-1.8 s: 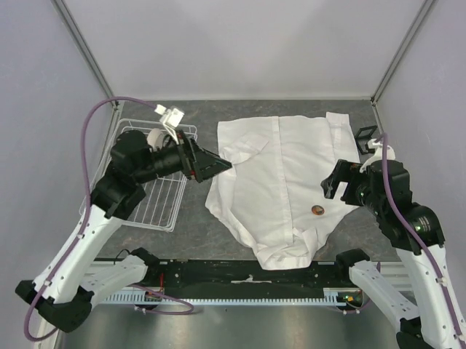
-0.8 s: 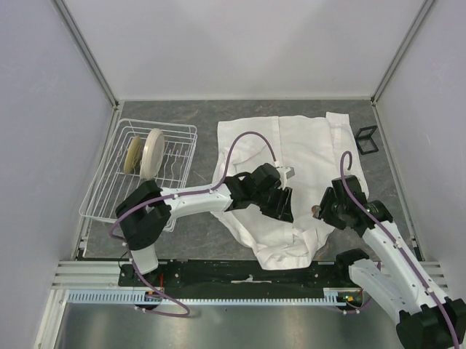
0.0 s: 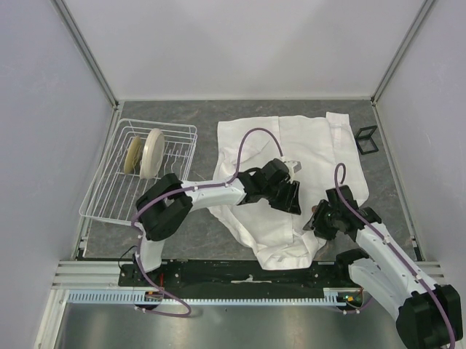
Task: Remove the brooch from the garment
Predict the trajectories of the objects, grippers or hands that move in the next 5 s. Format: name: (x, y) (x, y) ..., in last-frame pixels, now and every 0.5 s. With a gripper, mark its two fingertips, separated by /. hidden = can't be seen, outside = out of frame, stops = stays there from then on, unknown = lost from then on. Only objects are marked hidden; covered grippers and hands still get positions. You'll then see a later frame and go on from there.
round brooch: (317, 210) (315, 207) (312, 205) (312, 206) (313, 208) (314, 208) (313, 209) (312, 208) (311, 208) (309, 207) (308, 206)
robot's left gripper: (292, 210)/(300, 212) (282, 200)/(288, 200) (279, 195)/(286, 196) (289, 200)/(297, 202) (298, 235)/(304, 238) (304, 226)/(311, 229) (306, 203)/(313, 205) (299, 203)/(306, 206) (292, 205)/(302, 208) (289, 205)/(300, 209) (293, 204)/(301, 208)
robot's right gripper: (305, 228)/(312, 233) (310, 223)/(316, 228) (311, 206)/(317, 210) (318, 221)/(320, 222) (319, 209)/(322, 211) (316, 202)/(323, 207) (317, 210)/(321, 214) (314, 205)/(318, 209) (313, 205)/(320, 210) (310, 202)/(315, 206) (306, 200)/(311, 204)

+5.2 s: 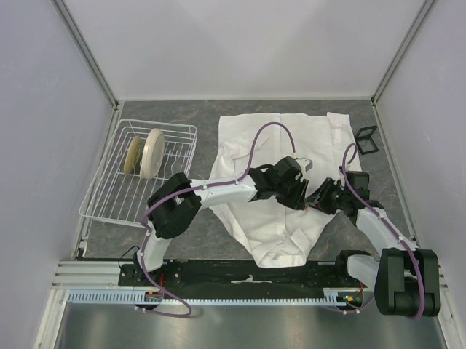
robot's left gripper: (298, 205)/(304, 208) (300, 206)/(304, 207) (301, 207)/(306, 209) (297, 205)/(305, 209) (296, 201)/(303, 204) (296, 200)/(305, 204) (301, 200)/(303, 201) (303, 197)/(304, 197) (302, 197)/(304, 199) (294, 199)/(304, 203) (301, 197)/(310, 201)
robot's right gripper: (305, 200)/(309, 203) (306, 201)/(307, 202) (305, 203)/(306, 204) (305, 202)/(306, 204) (305, 198)/(306, 200) (305, 197)/(307, 200) (306, 196)/(309, 200) (307, 196)/(313, 202) (307, 194)/(314, 200) (305, 192)/(311, 198) (313, 191)/(320, 196)

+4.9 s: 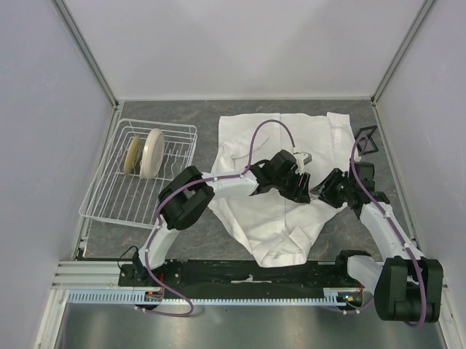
robot's right gripper: (312, 190)/(319, 196) (315, 196)/(321, 200) (312, 202)/(317, 205) (311, 204)/(316, 208) (313, 200)/(318, 204) (311, 198)/(317, 202) (311, 202)/(314, 204) stops

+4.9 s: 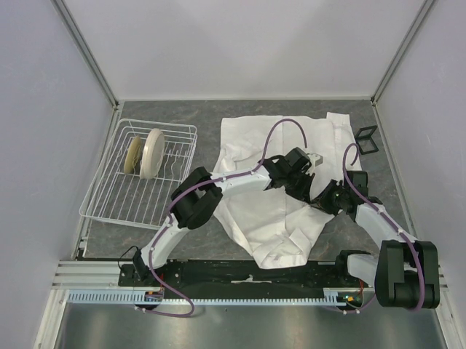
robot's left gripper: (308, 201)/(308, 201) (309, 201)/(309, 201) (308, 201)/(308, 201) (316, 194)/(316, 194) (309, 199)/(309, 199) (308, 196)/(308, 196) stops
robot's right gripper: (312, 203)/(312, 204) (311, 203)/(314, 205) (309, 203)/(316, 208) (309, 200)/(315, 205) (315, 212)/(315, 213) (315, 208)/(320, 211) (312, 197)/(316, 202) stops

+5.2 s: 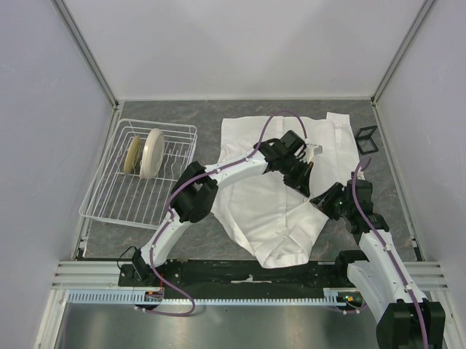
round brooch: (307, 199) (307, 199) (307, 199) (307, 199) (307, 199) (306, 199) (306, 200) (307, 201) hidden (298, 161) (274, 162)
robot's left gripper: (308, 196)/(308, 196) (308, 196)/(308, 196) (309, 196)/(309, 196) (309, 196)/(309, 196) (309, 195)/(309, 195) (310, 193)/(310, 193) (307, 196)/(307, 196) (300, 197)/(300, 197) (310, 180)/(310, 180) (299, 162)/(299, 162) (270, 168)/(270, 168)
robot's right gripper: (312, 200)/(315, 203) (312, 200)/(315, 203) (311, 199)/(315, 203) (311, 199)/(315, 202) (310, 197)/(314, 200) (311, 198)/(311, 199) (311, 201)/(316, 206) (317, 202)/(325, 210) (320, 208)/(325, 214) (326, 218)/(330, 223) (315, 198)/(319, 201)

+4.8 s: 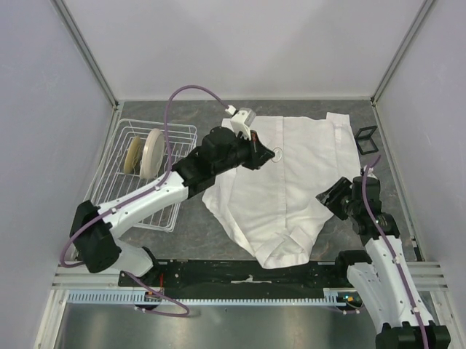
round brooch: (277, 155) (269, 176) (267, 175) (266, 175) (266, 179) (268, 180) (268, 180) (268, 180) stops
robot's left gripper: (274, 154)/(274, 154) (265, 174)/(265, 174) (263, 172)/(263, 172) (261, 172)/(261, 172) (260, 177)/(260, 177) stops
robot's right gripper: (318, 196)/(327, 203) (329, 217)/(329, 217) (322, 202)/(324, 204) (332, 212)/(333, 213) (289, 177)/(298, 180) (272, 175)/(275, 175) (269, 176)/(271, 177) (269, 177)/(270, 177) (268, 176)/(269, 176) (267, 177)/(268, 177) (265, 178)/(266, 178)

